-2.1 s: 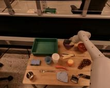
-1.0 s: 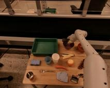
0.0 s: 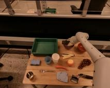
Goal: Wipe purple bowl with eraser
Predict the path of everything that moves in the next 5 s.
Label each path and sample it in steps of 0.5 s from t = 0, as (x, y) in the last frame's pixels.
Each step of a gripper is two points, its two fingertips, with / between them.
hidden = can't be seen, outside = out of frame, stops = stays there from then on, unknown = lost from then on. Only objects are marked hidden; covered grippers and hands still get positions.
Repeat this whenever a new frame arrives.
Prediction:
dark block eraser: (66, 43) (66, 44) (68, 43) (68, 42) (67, 41) (66, 41) (66, 43) (67, 45) (68, 44) (68, 43) (67, 42)
robot's right gripper: (67, 43)/(67, 42) (68, 44)/(68, 44) (69, 44)/(69, 43) (69, 42)/(69, 42) (68, 41)/(68, 40) (68, 41)/(68, 41) (68, 43)/(68, 43) (68, 45)/(68, 44) (70, 44)/(70, 44) (70, 42)/(70, 42) (69, 41)/(69, 40)

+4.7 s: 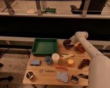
dark block eraser: (68, 42) (67, 41) (67, 42) (68, 44) (69, 44) (69, 43) (68, 42) (66, 41) (66, 42) (67, 44) (68, 45)
robot's right gripper: (70, 42)/(70, 41) (69, 41)/(69, 40) (68, 41)/(68, 41) (69, 44)/(69, 43) (70, 45)/(70, 44) (71, 43)/(71, 42) (70, 41)/(69, 41) (67, 41)/(67, 40) (68, 42)/(67, 41) (69, 45)/(69, 44) (70, 44)/(70, 44)

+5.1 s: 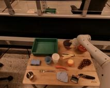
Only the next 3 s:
dark block eraser: (68, 44) (67, 43) (67, 42) (66, 43) (67, 43) (67, 44) (68, 44)
robot's right gripper: (70, 44)/(69, 44) (69, 43)/(69, 43) (68, 43)/(68, 41) (67, 46)/(67, 39) (68, 47)/(67, 37) (68, 46)/(68, 37) (70, 44)/(71, 34)

